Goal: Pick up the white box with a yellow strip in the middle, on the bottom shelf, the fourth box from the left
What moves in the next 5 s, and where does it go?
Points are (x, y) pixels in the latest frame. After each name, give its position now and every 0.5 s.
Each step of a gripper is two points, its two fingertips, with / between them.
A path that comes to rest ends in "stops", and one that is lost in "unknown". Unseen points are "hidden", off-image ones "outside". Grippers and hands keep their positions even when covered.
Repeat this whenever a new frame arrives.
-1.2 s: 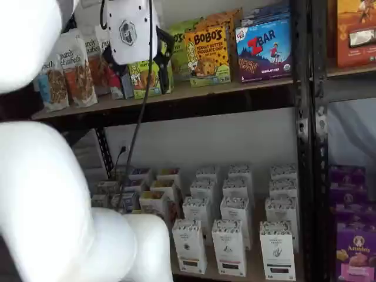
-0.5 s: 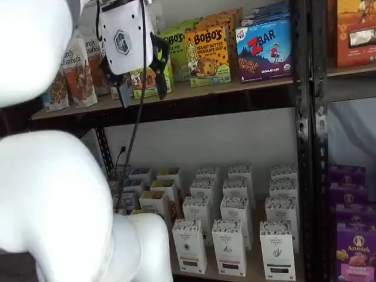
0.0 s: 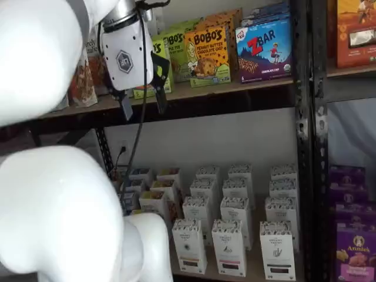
gripper: (130, 113)/(162, 106) (132, 131)/(162, 127) (136, 151)/(163, 147) (135, 165)/(160, 164) (137, 182)/(161, 181) (137, 196)/(160, 197) (141, 207)/(163, 209) (144, 213)/(166, 214) (152, 218)/(174, 218) (156, 225)/(178, 226) (159, 231)/(181, 233)

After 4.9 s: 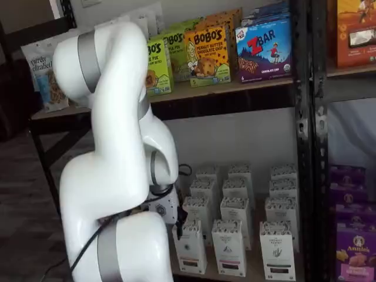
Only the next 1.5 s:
gripper: (158, 230)/(180, 232) (164, 233)/(185, 234) (168, 229)/(189, 231) (173, 224)/(193, 226)

